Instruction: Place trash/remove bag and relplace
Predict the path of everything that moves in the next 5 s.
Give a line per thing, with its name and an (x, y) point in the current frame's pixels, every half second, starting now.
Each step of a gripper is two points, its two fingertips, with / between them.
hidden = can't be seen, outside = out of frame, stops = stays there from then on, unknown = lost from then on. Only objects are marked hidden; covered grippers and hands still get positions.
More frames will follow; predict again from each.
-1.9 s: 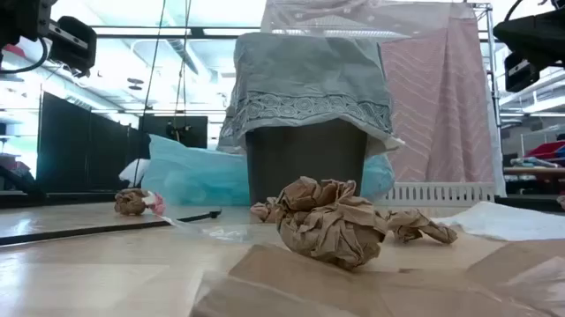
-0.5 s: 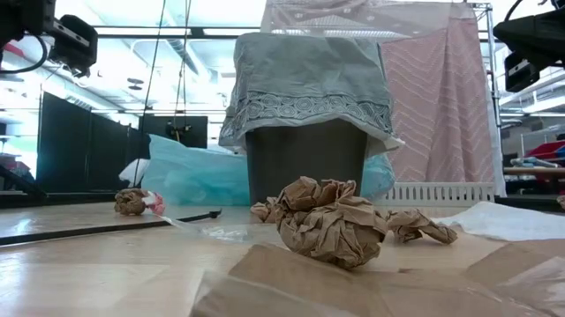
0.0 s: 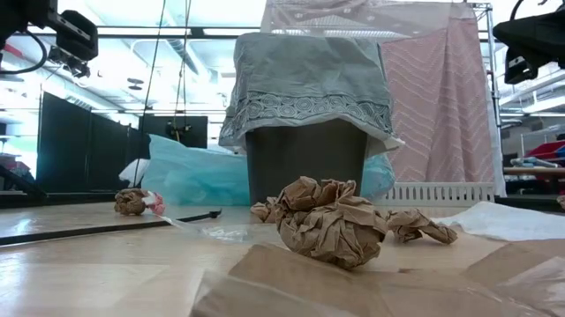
brown paper wad: (562, 202) (562, 202) (562, 202) (562, 202) (562, 202) (562, 202) (562, 202) (561, 203) (474, 117) hidden hidden
robot's left gripper: outside outside outside (124, 14)/(122, 10) (125, 26)/(121, 21) (125, 38)/(120, 31) (123, 41)/(118, 33) (123, 43)/(118, 35) (125, 51)/(121, 43) (126, 57)/(121, 50) (126, 65)/(121, 58)
robot's right gripper: (497, 20)/(496, 21) (496, 14)/(496, 15) outside outside outside outside outside outside (472, 132)/(472, 132) outside (300, 12)/(300, 12)

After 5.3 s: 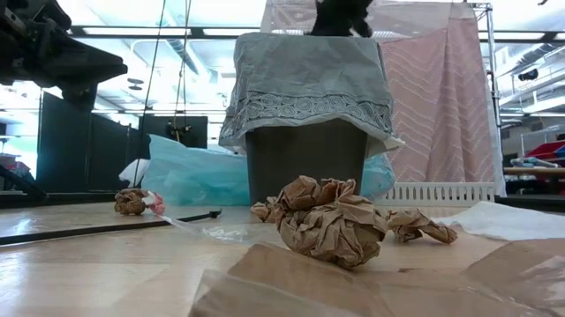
robot's right gripper: (307, 52)/(307, 52) (295, 47)/(303, 54) (356, 25)/(355, 37) (463, 3)/(459, 27) outside outside outside outside outside outside (464, 40)/(464, 41)

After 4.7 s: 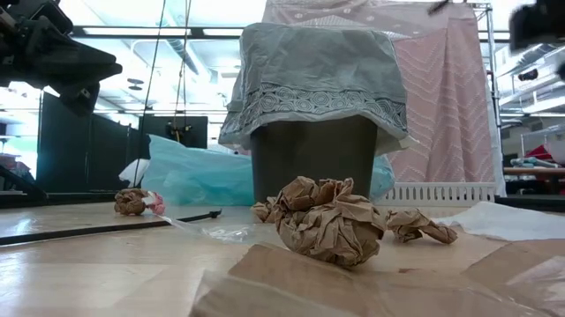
robot's right gripper: outside outside outside outside (363, 8)/(363, 9) (320, 27)/(322, 31) (315, 4)/(321, 22) outside/(419, 24) (471, 117)/(466, 133) (502, 221)/(499, 215) (494, 219)/(494, 219)

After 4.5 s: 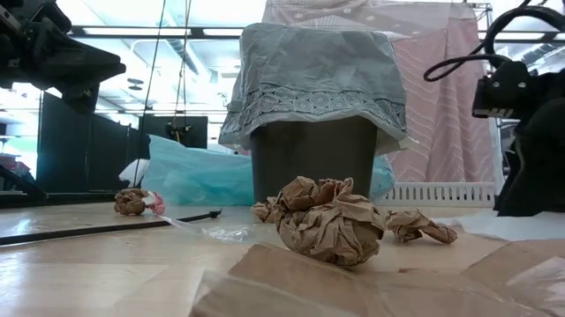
white paper towel: (507, 225) hidden hidden hidden (323, 18) hidden hidden hidden hidden hidden hidden
robot's right gripper: (502, 221)/(499, 215) (494, 219)/(494, 219) (446, 87)/(446, 87) outside outside (323, 14)/(328, 21) outside/(438, 22) (455, 115)/(454, 130) (427, 141)/(425, 151) (396, 184)/(396, 183) (369, 201)/(371, 196)

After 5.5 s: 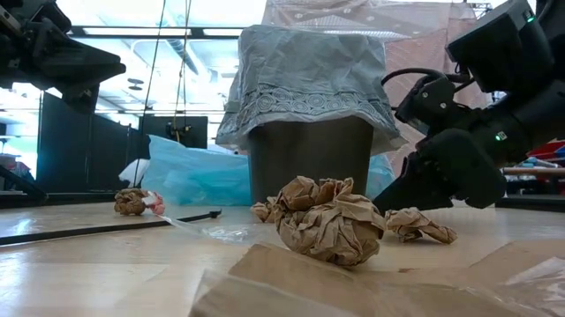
twisted brown paper scrap: (419, 226) (419, 226) (419, 226) (419, 226) (419, 226) (419, 226) (419, 226) (419, 226) (419, 225) (409, 210) hidden
robot's right gripper: (365, 208)/(366, 207) (363, 197)/(363, 197) (325, 31)/(325, 31) outside (335, 29)/(335, 29) outside/(339, 12) outside/(392, 6) (386, 154)/(375, 165) (390, 223)/(385, 222) (383, 219)/(382, 219) (327, 20)/(327, 21)

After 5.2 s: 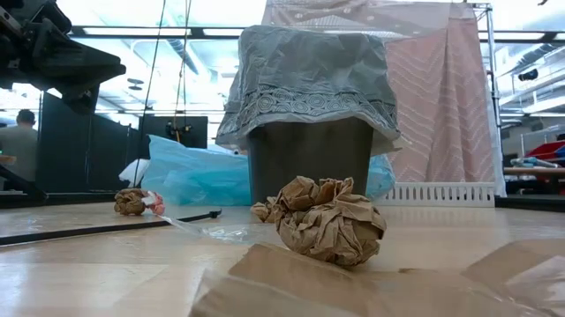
robot's right gripper: outside outside (328, 13)/(330, 15) outside/(325, 5) outside (314, 119)/(321, 130) (282, 147)/(293, 155) (272, 152)/(284, 158) (268, 145)/(279, 154) (232, 171)/(247, 173) (262, 211)/(272, 209)

